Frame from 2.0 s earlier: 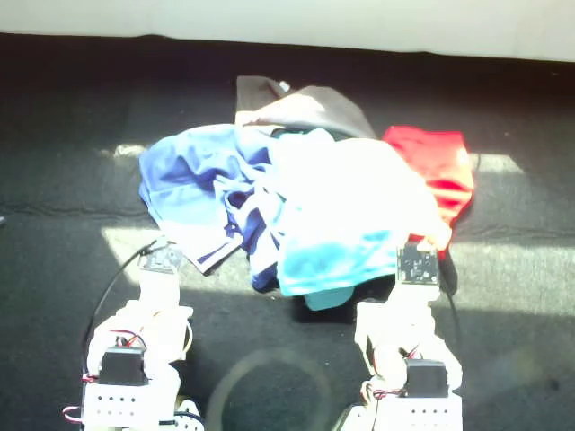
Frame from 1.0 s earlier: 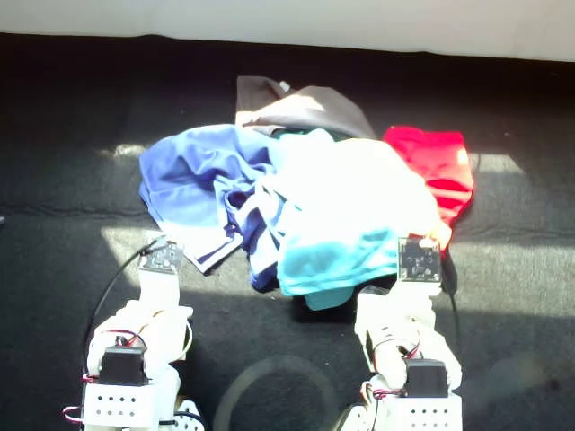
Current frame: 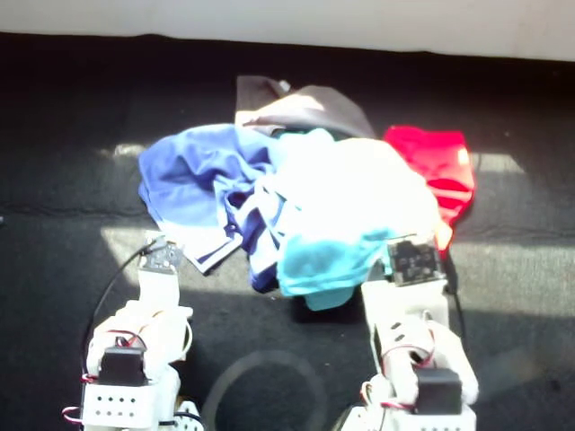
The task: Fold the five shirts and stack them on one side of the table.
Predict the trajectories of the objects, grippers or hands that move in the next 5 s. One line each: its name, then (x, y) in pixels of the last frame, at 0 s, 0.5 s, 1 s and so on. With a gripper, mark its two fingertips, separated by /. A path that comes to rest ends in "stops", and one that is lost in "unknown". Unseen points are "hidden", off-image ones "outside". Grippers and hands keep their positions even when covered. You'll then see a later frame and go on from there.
dark blue shirt: (217, 197) (217, 197) (217, 197) (217, 197) (216, 197) (215, 197) (215, 197) (185, 188) (98, 186) (38, 224) (31, 235)
turquoise shirt: (327, 223) (327, 223) (327, 223) (327, 223) (326, 225) (324, 228) (322, 231) (242, 206) (87, 202) (58, 228) (65, 235)
left gripper: (158, 316)/(169, 316) (158, 316)/(169, 316) (159, 312)/(169, 314) (133, 279)/(149, 281) (152, 247)/(170, 250) (214, 228)/(228, 232) (275, 210)/(286, 215) (196, 172)/(206, 175) outside (0, 164)/(44, 162) (159, 144)/(214, 157)
right gripper: (379, 260)/(410, 258) (386, 235)/(421, 228) (386, 226)/(423, 217) (399, 228)/(436, 224) (419, 232)/(458, 233) (437, 238)/(477, 242) (455, 244)/(496, 251) (458, 245)/(500, 252) (458, 245)/(500, 252) (447, 242)/(489, 247) (445, 242)/(486, 246)

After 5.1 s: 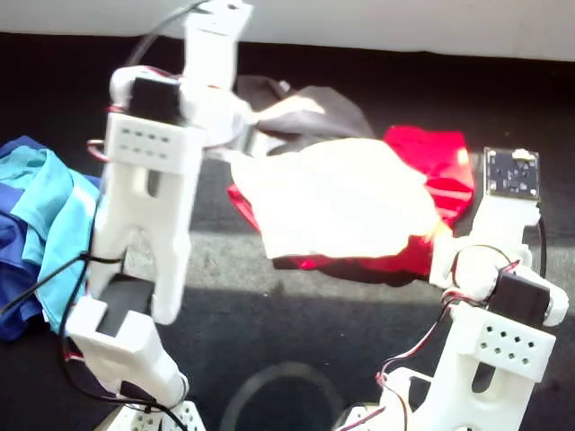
white shirt: (331, 196) (331, 196) (331, 196) (327, 196) (229, 157) (83, 182) (62, 193) (66, 201) stops
left gripper: (199, 139)/(256, 156) (278, 177)/(327, 198) (294, 191)/(339, 209) (302, 205)/(313, 209) (128, 148)/(137, 150) outside outside outside (225, 154)/(269, 168) (266, 162)/(291, 170) (291, 165)/(300, 169)
right gripper: (445, 242)/(486, 246) (474, 251)/(515, 261) (480, 253)/(520, 264) stops

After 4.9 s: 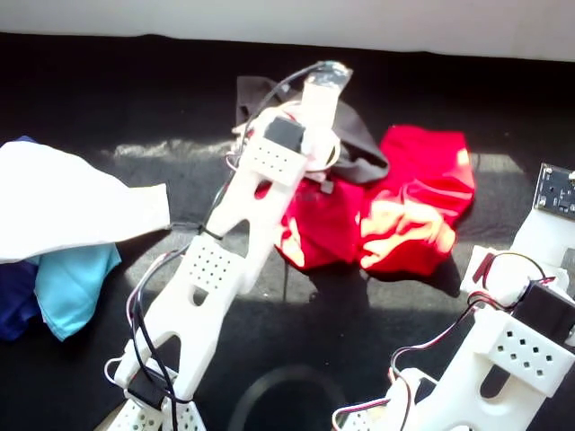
gray shirt: (304, 138) (283, 135) (178, 157) (74, 179) (51, 187) (50, 191) stops
left gripper: (299, 168)/(309, 172) (256, 152)/(266, 155) outside outside outside outside (146, 131)/(211, 142) (283, 204)/(326, 220) (295, 212)/(324, 223) (308, 220)/(321, 225) (307, 223)/(317, 227)
right gripper: (480, 253)/(520, 264) (480, 253)/(520, 264) (459, 245)/(500, 253) (439, 237)/(480, 243) (435, 235)/(476, 241) (443, 237)/(485, 244) (483, 246)/(523, 260) (501, 256)/(540, 272) stops

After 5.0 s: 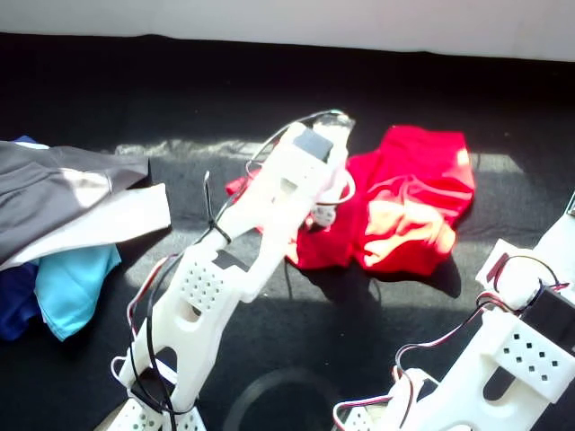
red shirt: (367, 206) (368, 202) (314, 203) (296, 221) (293, 224) (293, 225) (298, 210) (303, 228) (309, 255) (312, 260) (313, 260)
left gripper: (307, 223)/(317, 227) (287, 188)/(296, 192) (158, 183)/(166, 189) (112, 254)/(121, 259) (103, 269)/(111, 274) (103, 267)/(111, 273) (96, 237)/(104, 243) (116, 253)/(124, 258) (143, 282)/(152, 287) (147, 289)/(157, 294) (147, 287)/(156, 292)
right gripper: (501, 256)/(540, 272) (501, 256)/(540, 272) (483, 234)/(524, 251) (389, 168)/(430, 171) (322, 161)/(357, 157) (332, 172)/(346, 169) (374, 140)/(383, 140) (397, 195)/(407, 195) (414, 273)/(424, 274) (402, 283)/(432, 285) (404, 254)/(441, 257)

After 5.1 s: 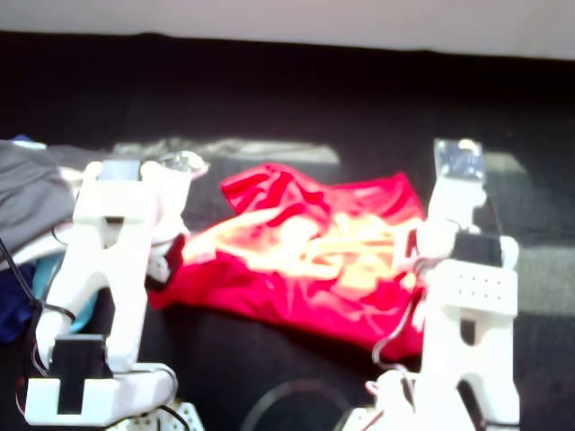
left gripper: (147, 286)/(156, 292) (148, 286)/(157, 291) (149, 285)/(158, 290) (149, 284)/(158, 290) (149, 282)/(158, 287) (148, 273)/(157, 278) (147, 264)/(156, 269) (146, 257)/(155, 262) (146, 258)/(155, 263) (147, 262)/(156, 267) (148, 270)/(157, 276)
right gripper: (405, 247)/(443, 251) (385, 242)/(420, 246) (380, 232)/(417, 235) (387, 230)/(416, 232) (403, 233)/(414, 234) (406, 223)/(417, 224) (410, 214)/(421, 214) (409, 206)/(422, 207) (393, 209)/(419, 210) (379, 213)/(414, 213) (371, 219)/(407, 217)

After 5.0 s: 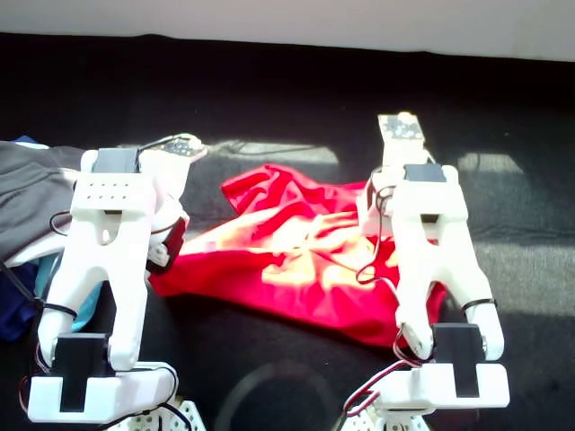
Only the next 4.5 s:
red shirt: (314, 255) (314, 255) (321, 237) (339, 191) (352, 158) (343, 191) (359, 235) (352, 235) (340, 229) (328, 222)
left gripper: (148, 270)/(157, 276) (148, 270)/(157, 276) (149, 242)/(158, 247) (151, 171)/(161, 177) (119, 139)/(130, 145) (69, 155)/(82, 163) (54, 178)/(69, 191) (54, 175)/(69, 189) (56, 164)/(71, 176) (58, 152)/(72, 163)
right gripper: (371, 219)/(407, 217) (383, 220)/(404, 219) (411, 191)/(422, 191) (462, 117)/(474, 118) (524, 59)/(535, 61) (573, 92)/(573, 95) (573, 172)/(573, 176) (568, 154)/(572, 157) (557, 122)/(566, 124) (545, 91)/(560, 91)

